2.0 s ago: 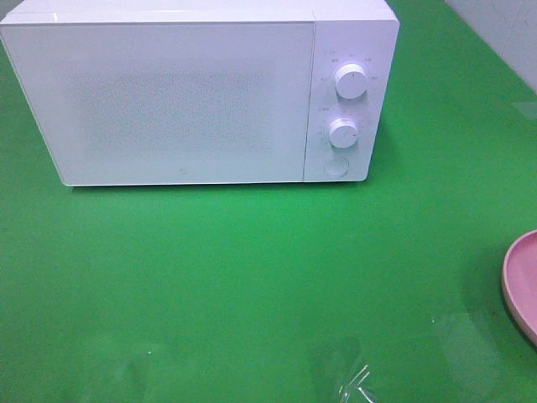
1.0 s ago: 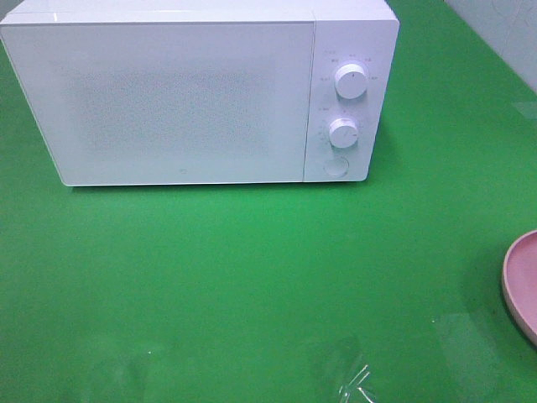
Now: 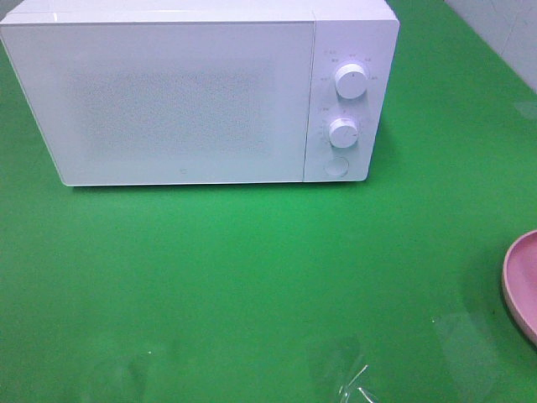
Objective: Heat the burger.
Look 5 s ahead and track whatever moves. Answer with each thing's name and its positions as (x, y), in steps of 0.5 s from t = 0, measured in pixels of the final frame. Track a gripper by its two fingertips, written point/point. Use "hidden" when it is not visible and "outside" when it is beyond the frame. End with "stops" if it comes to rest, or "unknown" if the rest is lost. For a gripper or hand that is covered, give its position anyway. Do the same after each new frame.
black robot gripper: outside outside (498, 93)/(504, 84) (471, 120)/(477, 112) (414, 141)/(421, 136) (356, 149)/(362, 147) (352, 147)/(358, 146) (353, 149)/(358, 151) (357, 163)/(360, 168) (349, 178)/(351, 185) (343, 177)/(344, 184)

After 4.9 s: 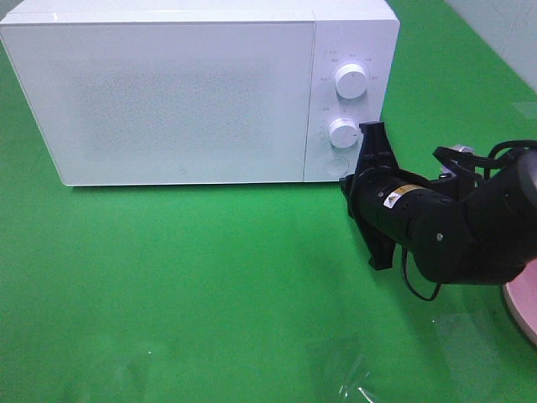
white microwave door: (171, 106) (171, 106) (171, 106) (171, 106) (171, 106) (171, 106) (171, 106) (168, 114) (151, 135) (122, 157) (94, 179)
black robot gripper: (343, 180)/(345, 186) (340, 166)/(341, 173) (334, 166)/(336, 172) (333, 166)/(335, 172) (335, 166)/(337, 172) (337, 166)/(338, 171) (336, 165)/(338, 170) (333, 163)/(334, 169) (332, 164)/(334, 170) (339, 169)/(340, 175) (345, 174)/(347, 180)

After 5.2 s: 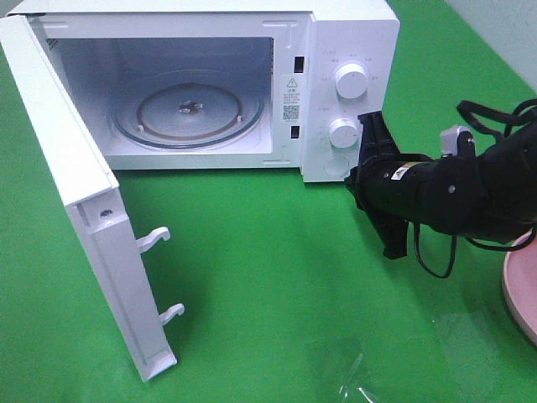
black robot gripper: (347, 176)/(349, 182) (348, 197)/(352, 204) (393, 224)/(400, 227) (433, 266)/(454, 264) (467, 296)/(500, 287) (488, 315)/(524, 300) (481, 331)/(521, 312) (482, 336)/(519, 317) (509, 331)/(527, 316) (523, 328)/(531, 317) (533, 328)/(535, 318)

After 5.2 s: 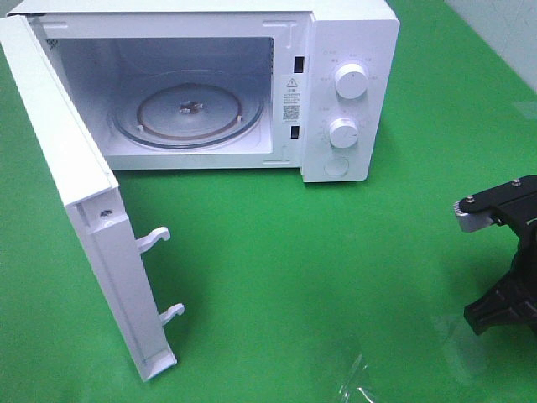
pink plate: hidden (535, 279) (535, 276) (524, 271) (467, 248) (405, 217) (364, 208) (328, 213) (292, 218) (250, 191) (214, 170)
burger: hidden hidden hidden (508, 213) (449, 197) (375, 168) (329, 165) (292, 179) (254, 193) (219, 168) (186, 148)
black robot gripper: (535, 327)/(535, 318) (535, 326)/(535, 318) (535, 327)/(535, 318) (535, 324)/(535, 312) (510, 297)/(510, 284) (465, 260)/(465, 248) (430, 248)/(432, 236) (404, 251)/(406, 240) (377, 253)/(380, 243) (324, 215)/(327, 206) (277, 185)/(280, 176)

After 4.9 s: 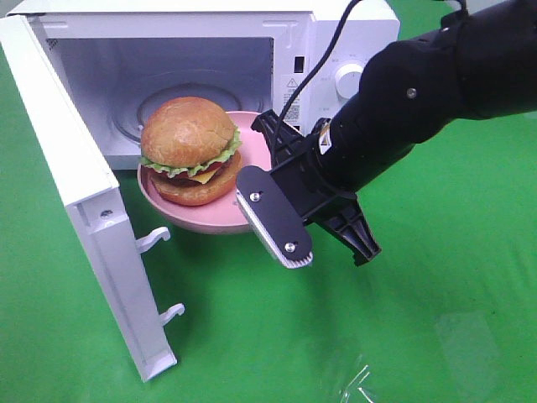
pink plate: (218, 172) (196, 160) (189, 142) (188, 127) (193, 114) (197, 107) stops
burger: (190, 150) (168, 141) (163, 119) (163, 102) (169, 90) (174, 83) stops
black robot gripper: (283, 188)/(286, 180) (253, 170)/(256, 163) (236, 152)/(239, 145) (226, 138)/(228, 130) (222, 129)/(223, 122) (220, 123)/(222, 115) (219, 131)/(222, 111) (229, 152)/(233, 110) (254, 179)/(259, 121) (291, 213)/(302, 146) (344, 243)/(368, 177)

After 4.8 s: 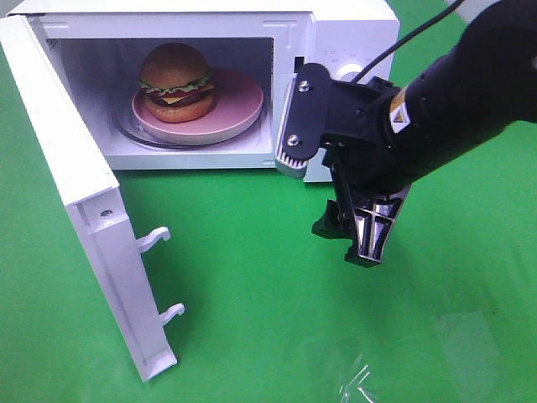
black robot gripper: (319, 230)/(334, 160) (387, 258)/(425, 198) (460, 268)/(512, 212) outside outside outside outside outside outside outside outside

